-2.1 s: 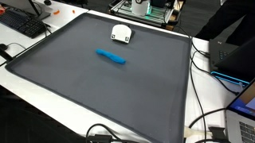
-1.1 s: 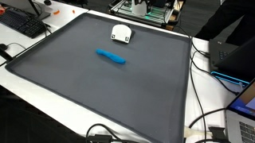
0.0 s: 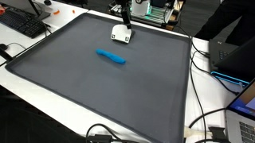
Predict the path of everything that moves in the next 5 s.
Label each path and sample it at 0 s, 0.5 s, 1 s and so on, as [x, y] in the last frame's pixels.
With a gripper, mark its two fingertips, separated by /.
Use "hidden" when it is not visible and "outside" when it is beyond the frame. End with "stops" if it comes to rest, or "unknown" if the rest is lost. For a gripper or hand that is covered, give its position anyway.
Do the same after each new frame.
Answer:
white dough cutter: [121, 33] [121, 33] [121, 33] [121, 33] [121, 33] [120, 34] [116, 32] [115, 23] [118, 21] [118, 33] [118, 41]
gripper: [129, 19]/[130, 29] [128, 20]/[127, 29] [126, 23]/[124, 32] [124, 26]/[122, 34] [124, 30]/[122, 35] [122, 34]/[122, 34] [119, 32]/[118, 33] [118, 24]/[118, 24] [123, 20]/[123, 20] [121, 32]/[121, 32] [120, 39]/[121, 40]

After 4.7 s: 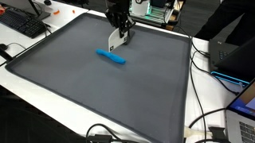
white dough cutter: [118, 40] [118, 42] [118, 46] [119, 50] [119, 54] [118, 56] [117, 58] [116, 60] [117, 60] [117, 60] [118, 58]
gripper: [120, 37]/[121, 37] [120, 39]/[121, 40] [123, 44]/[124, 44] [123, 47]/[124, 47] [121, 49]/[122, 49] [119, 52]/[120, 52] [119, 54]/[120, 54] [119, 55]/[119, 56] [119, 56]/[119, 56] [119, 55]/[120, 55] [120, 53]/[121, 53]

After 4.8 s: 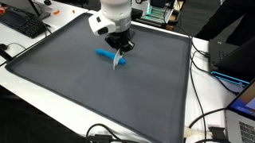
white dough cutter: [118, 59] [120, 56] [121, 53] [121, 48] [118, 46] [114, 46] [112, 49] [111, 52] [111, 54] stops
gripper: [120, 54]/[120, 54] [121, 52]/[122, 52] [124, 48]/[124, 48] [124, 44]/[125, 44] [119, 39]/[120, 39] [116, 41]/[116, 41] [114, 45]/[115, 46] [113, 48]/[113, 48] [113, 50]/[114, 50] stops

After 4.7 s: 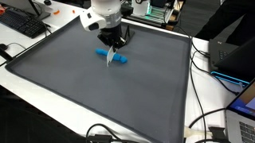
white dough cutter: [111, 55] [113, 54] [114, 53] [115, 51] [115, 47] [113, 43] [110, 44] [108, 46] [106, 49] [105, 51] [105, 53]
gripper: [113, 51]/[114, 51] [114, 50]/[115, 50] [116, 48]/[117, 49] [117, 46]/[118, 47] [117, 43]/[118, 44] [114, 38]/[115, 38] [111, 38]/[112, 38] [109, 41]/[110, 42] [108, 44]/[108, 45] [107, 47]/[108, 47] [107, 49]/[108, 49]

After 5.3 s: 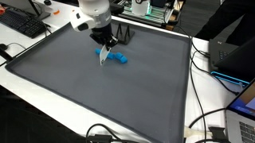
white dough cutter: [105, 54] [106, 54] [107, 52] [108, 50] [109, 49] [109, 48] [110, 47] [106, 45] [103, 46] [101, 47] [99, 48]
gripper: [107, 49]/[107, 50] [108, 49]/[108, 49] [109, 47]/[110, 47] [110, 46]/[111, 46] [111, 45]/[112, 45] [111, 44]/[112, 44] [112, 43]/[113, 43] [109, 41]/[109, 41] [104, 40]/[104, 40] [102, 42]/[103, 42] [101, 45]/[101, 45]

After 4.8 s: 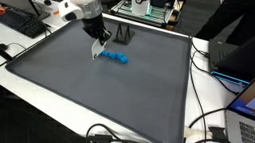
white dough cutter: [99, 48] [99, 49] [100, 50] [101, 49] [103, 47] [104, 43] [109, 35] [115, 31] [120, 30] [121, 32] [121, 32]
gripper: [101, 44]/[102, 45] [101, 46]/[102, 46] [101, 47]/[102, 47] [104, 44]/[105, 44] [105, 43]/[105, 43] [105, 39]/[106, 39] [112, 32]/[113, 32] [119, 28]/[120, 29] [126, 29]/[126, 29] [127, 32]/[127, 33] [125, 32]/[125, 32]

